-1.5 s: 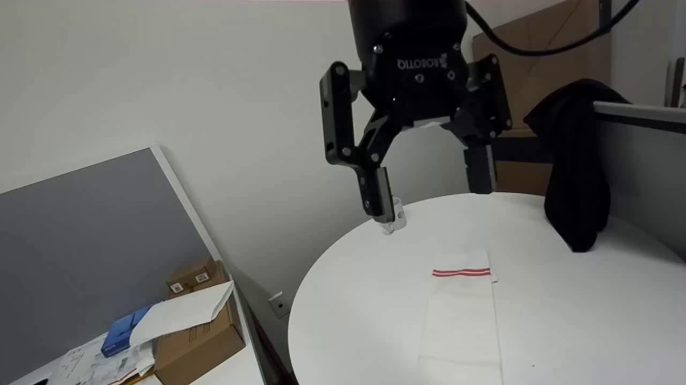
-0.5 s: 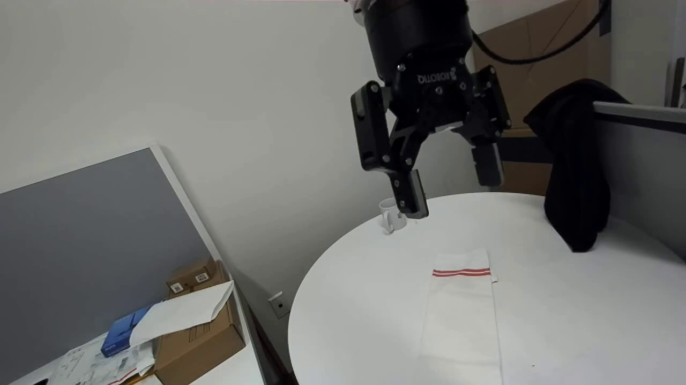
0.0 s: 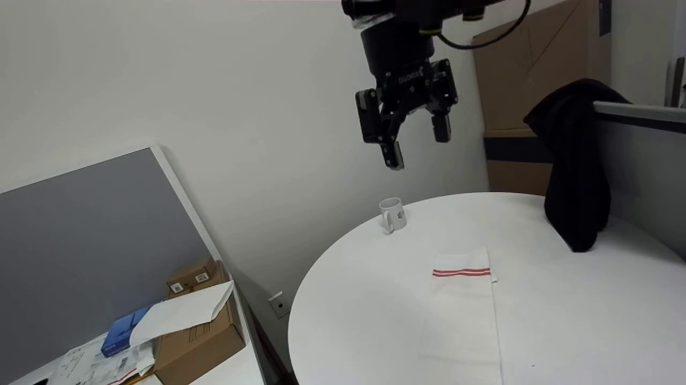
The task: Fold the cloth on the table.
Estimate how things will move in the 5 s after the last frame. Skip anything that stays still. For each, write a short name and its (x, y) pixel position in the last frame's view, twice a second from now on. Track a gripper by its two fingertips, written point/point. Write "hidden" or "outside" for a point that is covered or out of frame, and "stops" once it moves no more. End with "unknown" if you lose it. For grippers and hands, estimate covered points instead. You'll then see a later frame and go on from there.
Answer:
white cloth with red stripes: (461, 328) (461, 328) (461, 328) (461, 328) (461, 328) (461, 328) (461, 328) (461, 328) (461, 327) (460, 315) (460, 294)
gripper: (442, 142)/(399, 168) (442, 150)/(408, 169) (445, 177)/(416, 192) (457, 191)/(430, 206) (469, 205)/(443, 219) (480, 231)/(454, 245) (491, 246)/(465, 260) (486, 260)/(471, 269) (475, 266)/(473, 267) (459, 234)/(457, 235) (432, 164)/(430, 165)

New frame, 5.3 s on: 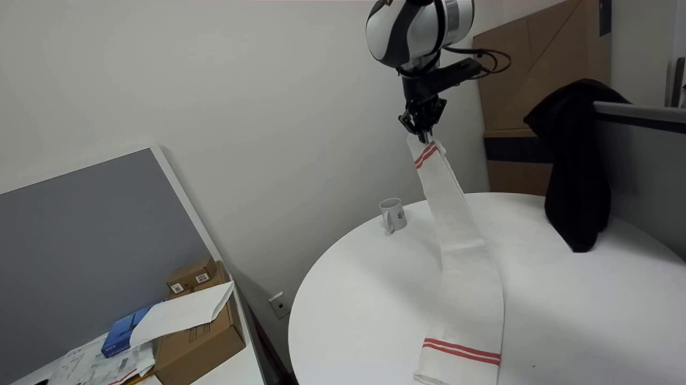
white cloth with red stripes: (460, 280) (454, 282) (434, 280) (407, 291) (381, 302) (370, 314) (391, 334) (408, 330) (425, 326) (431, 322) (428, 320)
gripper: (428, 142)/(425, 143) (409, 151)/(407, 152) (362, 180)/(359, 181) (346, 202)/(344, 202) (317, 230)/(314, 229) (321, 251)/(318, 250) (369, 285)/(366, 283) (391, 266)/(388, 265) (410, 268)/(407, 267) (429, 253)/(427, 253) (428, 258)/(426, 258)

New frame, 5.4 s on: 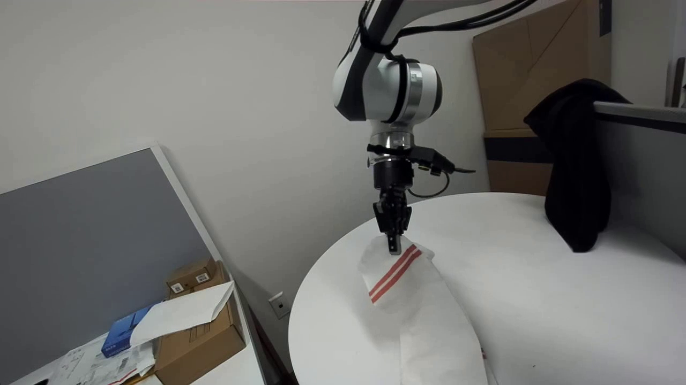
white cloth with red stripes: (427, 318) (411, 310) (422, 323) (425, 331) (428, 337) (432, 342) (437, 348) (437, 350) (439, 354) (443, 356) (445, 355)
gripper: (398, 255)/(396, 255) (369, 238)/(367, 238) (382, 257)/(381, 257) (395, 277)/(394, 277) (390, 283)/(389, 283) (422, 296)/(421, 295) (431, 306)/(431, 306) (421, 305)/(420, 306) (438, 332)/(438, 333) (458, 342)/(455, 346) (459, 320)/(445, 330)

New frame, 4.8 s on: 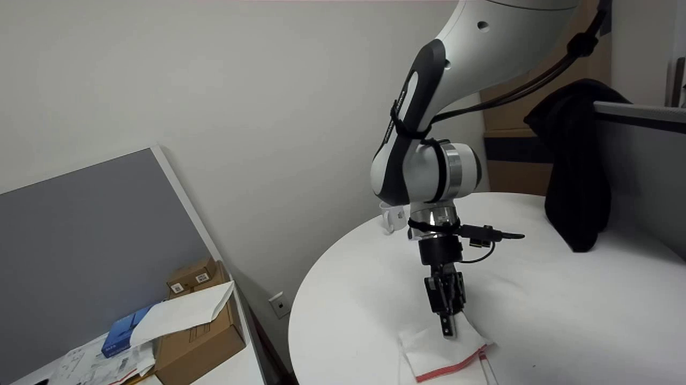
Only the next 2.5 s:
gripper: (461, 332)/(451, 339) (455, 298)/(436, 310) (431, 257)/(402, 264) (462, 227)/(421, 234) (489, 183)/(446, 203) (494, 178)/(450, 199)

